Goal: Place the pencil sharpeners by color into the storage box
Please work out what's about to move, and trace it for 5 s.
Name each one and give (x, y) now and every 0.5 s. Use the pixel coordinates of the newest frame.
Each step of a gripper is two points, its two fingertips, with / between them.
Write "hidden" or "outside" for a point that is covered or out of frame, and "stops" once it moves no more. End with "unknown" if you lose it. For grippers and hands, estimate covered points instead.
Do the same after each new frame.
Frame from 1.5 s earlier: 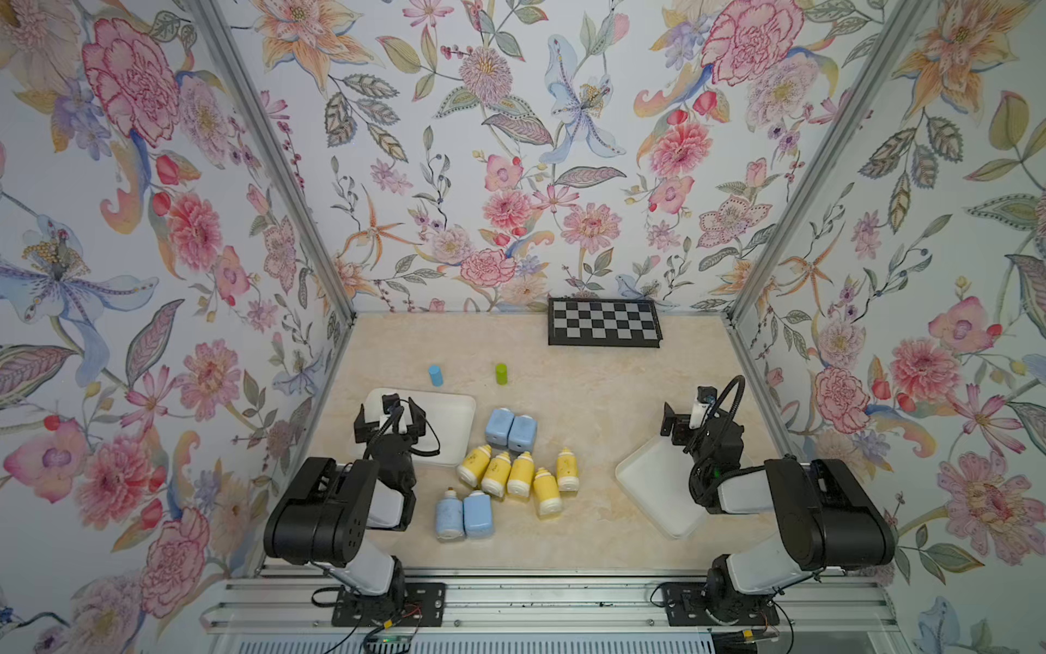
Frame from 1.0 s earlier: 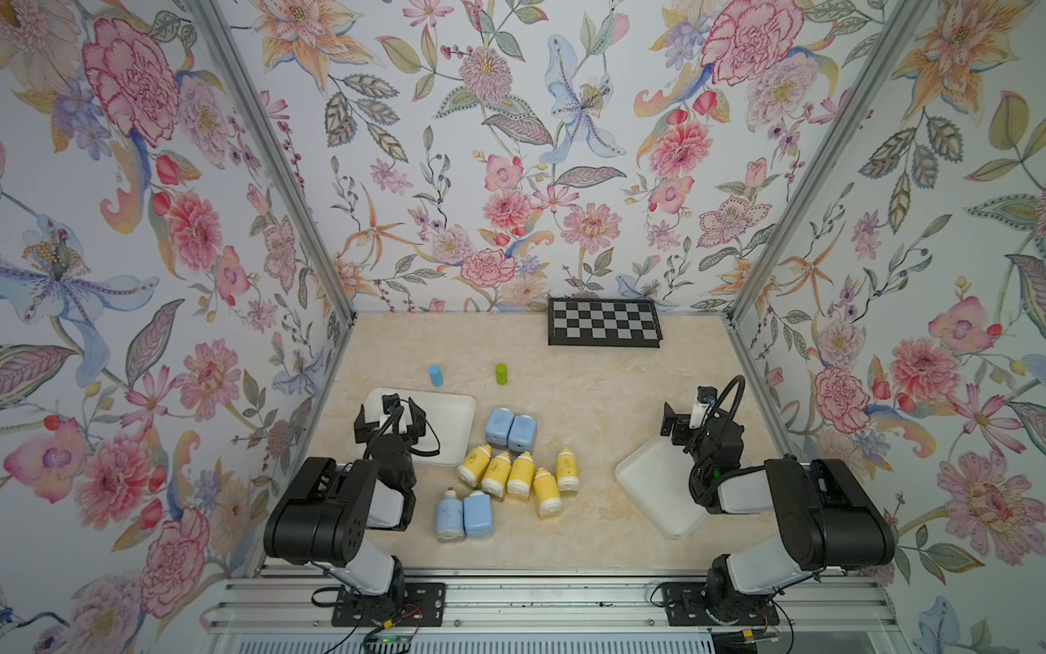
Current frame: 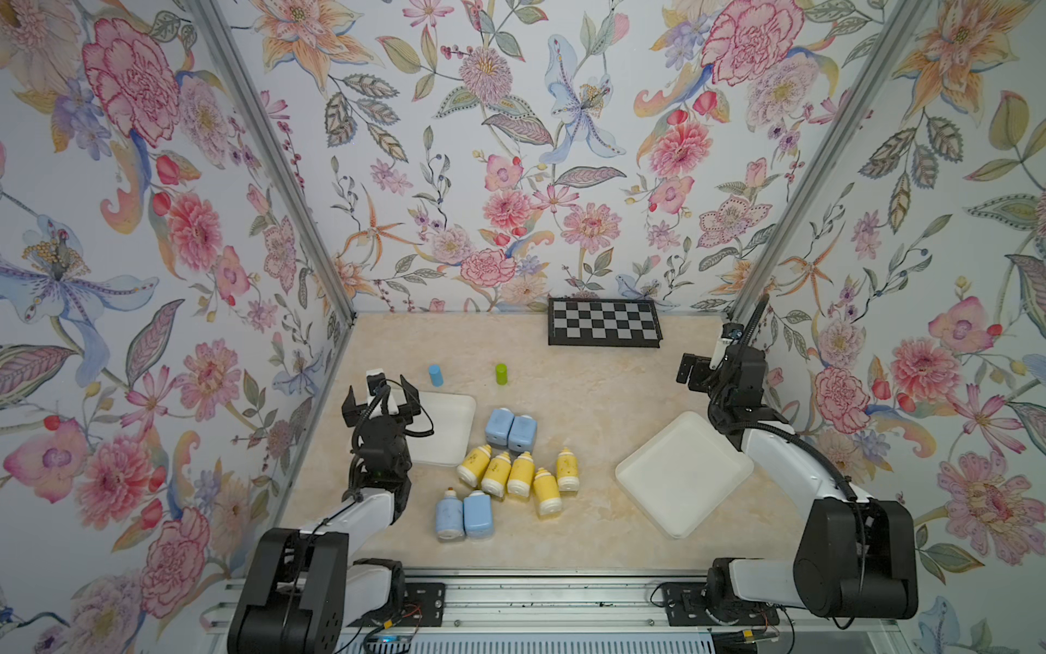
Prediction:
white storage tray: (683, 474) (683, 474) (683, 474) (684, 471) (685, 468) (686, 464) (679, 450) (673, 438) stops
robot's left gripper: (354, 387)/(401, 377) (362, 361)/(408, 352) (378, 359)/(424, 355) (381, 360)/(426, 356) (381, 360)/(426, 356) (378, 360)/(424, 356) (376, 359)/(421, 354) (375, 357)/(421, 353) (376, 352)/(422, 349) (371, 349)/(419, 346) (367, 355)/(416, 352)
robot's right gripper: (685, 357)/(729, 364) (626, 432)/(669, 429) (622, 487)/(649, 482) (625, 497)/(647, 494) (625, 496)/(634, 495) (616, 469)/(621, 468) (607, 437)/(611, 437) (601, 428)/(614, 427) (588, 403)/(628, 402) (553, 419)/(594, 423) (510, 439)/(546, 442)

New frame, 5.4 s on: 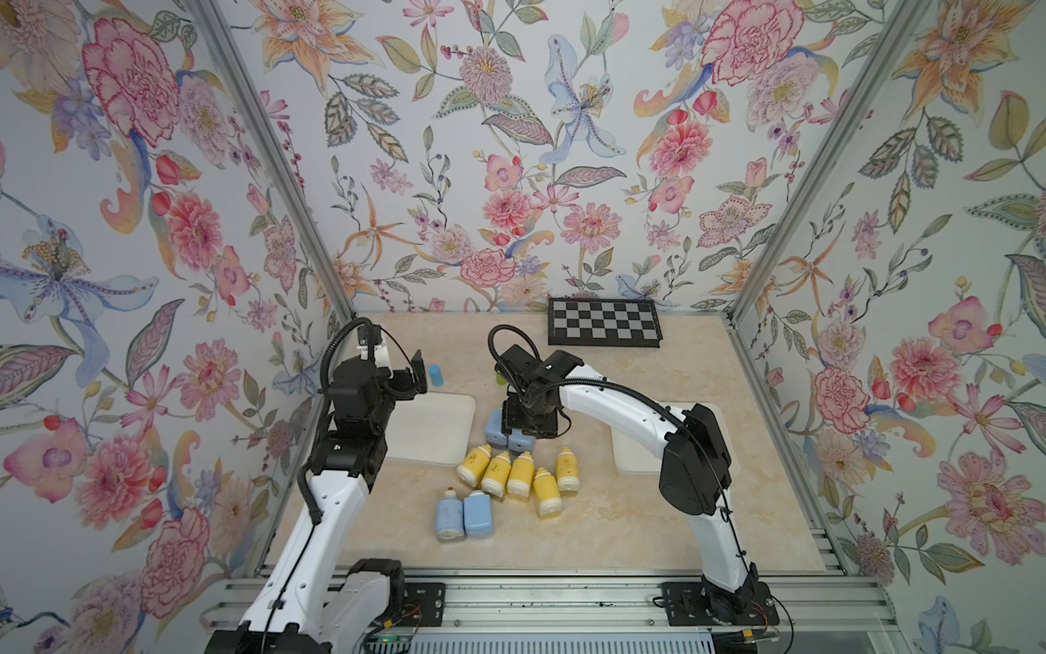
blue pencil sharpener: (523, 432) (523, 432) (523, 432) (534, 426) (552, 417) (570, 408) (595, 416) (625, 437) (635, 448) stops
robot's right gripper: (506, 433)/(535, 436) (515, 427)/(539, 430) (511, 427)/(537, 430) (512, 431)/(537, 433) (517, 433)/(539, 435) (540, 407)/(563, 407) (610, 408)/(635, 409) (628, 436)/(653, 436) (618, 448)/(642, 448) stops

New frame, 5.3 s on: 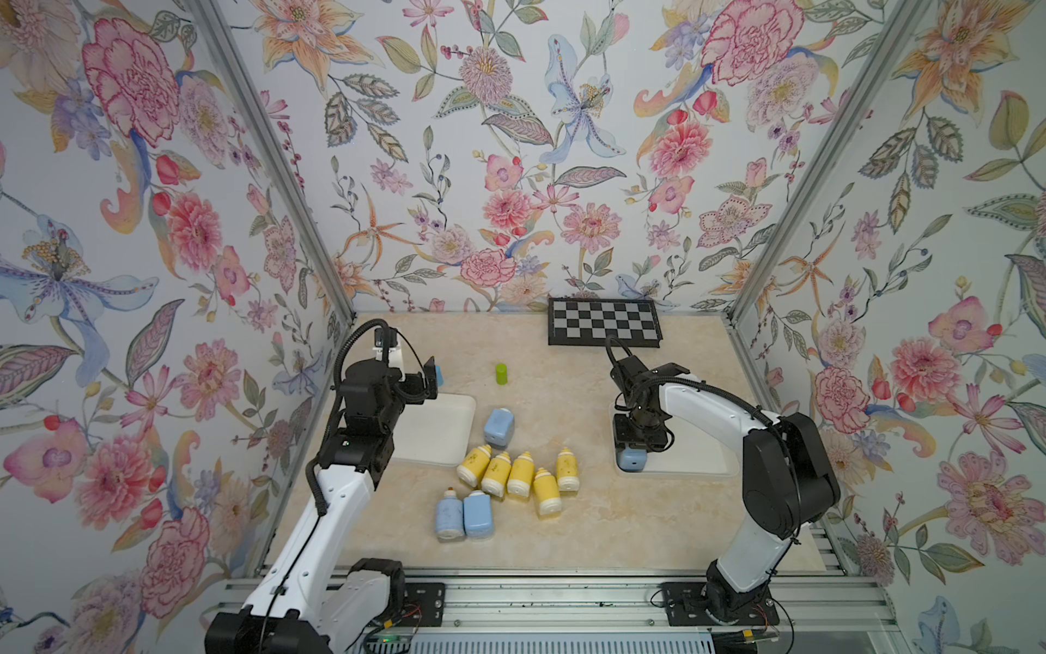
robot's right gripper: (619, 451)/(642, 452) (617, 460)/(643, 461) (616, 462)/(645, 463) (615, 454)/(645, 455) (610, 432)/(645, 433) (513, 431)/(551, 429) (479, 433)/(514, 433) (483, 421)/(517, 424) (487, 422)/(515, 425) (493, 430)/(515, 431) (495, 428)/(518, 429)

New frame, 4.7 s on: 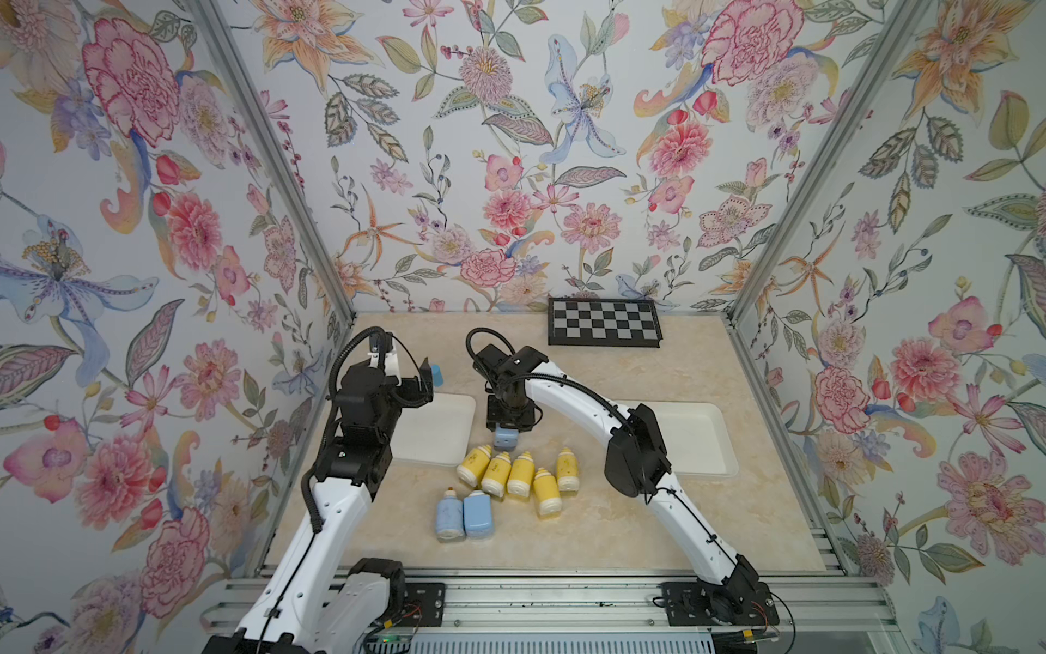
blue pencil sharpener: (507, 430) (524, 405) (590, 394) (674, 419) (680, 437) (671, 448) (665, 451) stops
robot's right gripper: (493, 430)/(515, 431) (502, 412)/(525, 411) (578, 386)/(603, 385) (661, 416)/(687, 419) (663, 432)/(689, 433) (655, 445)/(680, 446) (649, 449)/(673, 450) (649, 452)/(673, 454) stops

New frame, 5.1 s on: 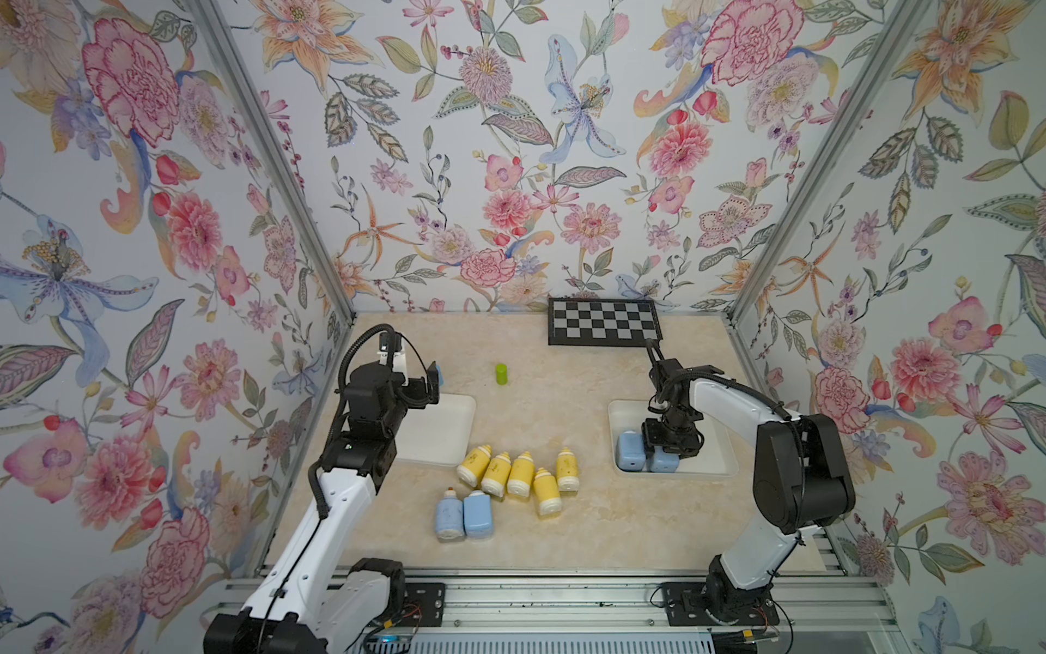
robot's left gripper: (388, 361)/(435, 364) (388, 361)/(435, 365) (387, 362)/(434, 364) (380, 366)/(428, 367) (366, 372)/(414, 370) (359, 372)/(408, 369) (340, 377)/(390, 370) stops
robot's right gripper: (646, 457)/(674, 459) (651, 449)/(680, 452) (646, 446)/(677, 448) (573, 473)/(607, 470) (494, 500)/(529, 492) (483, 513)/(520, 507) (471, 517)/(507, 511) (464, 515)/(499, 510) (464, 519)/(494, 514) (466, 524)/(493, 519) (477, 529)/(503, 524)

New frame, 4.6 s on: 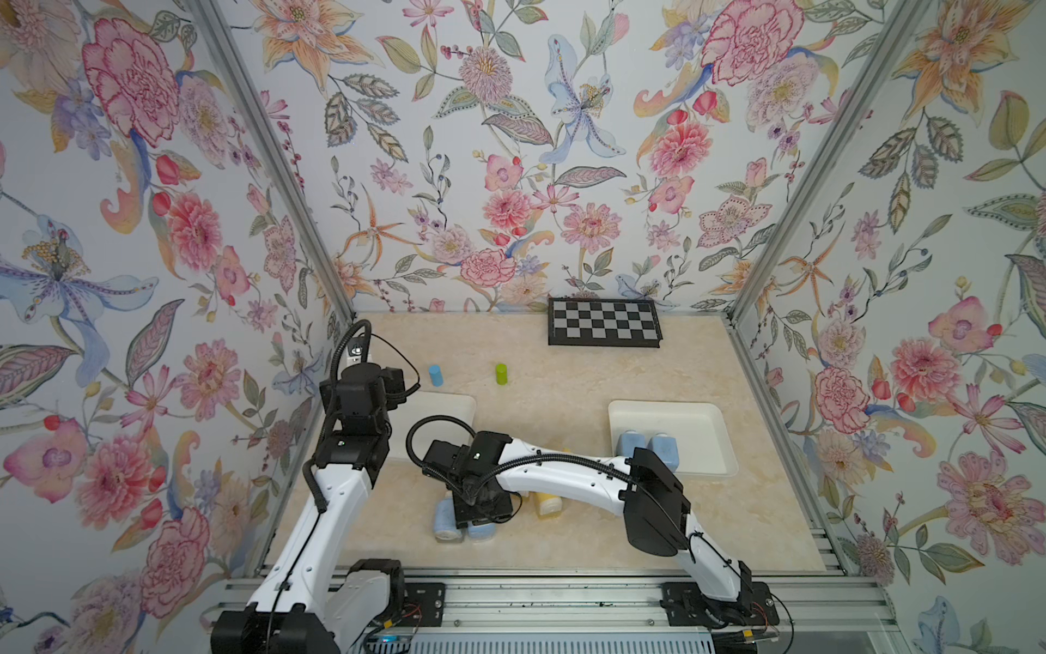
blue pencil sharpener: (481, 517) (485, 519) (489, 522) (489, 523) (527, 473) (620, 411) (688, 405) (708, 422) (716, 437) (715, 446) (713, 452)
robot's left gripper: (336, 379)/(385, 371) (334, 379)/(385, 370) (334, 379)/(385, 370) (334, 379)/(384, 370) (334, 379)/(384, 370) (346, 378)/(395, 372) (354, 377)/(402, 373) stops
robot's right gripper: (467, 524)/(493, 519) (477, 529)/(504, 524) (477, 530)/(505, 524) (477, 533)/(503, 526) (501, 494)/(528, 488) (618, 404)/(643, 409) (681, 409)/(708, 415) (697, 424)/(724, 426) (705, 443)/(732, 442) (702, 450)/(728, 450) (701, 455)/(727, 455)

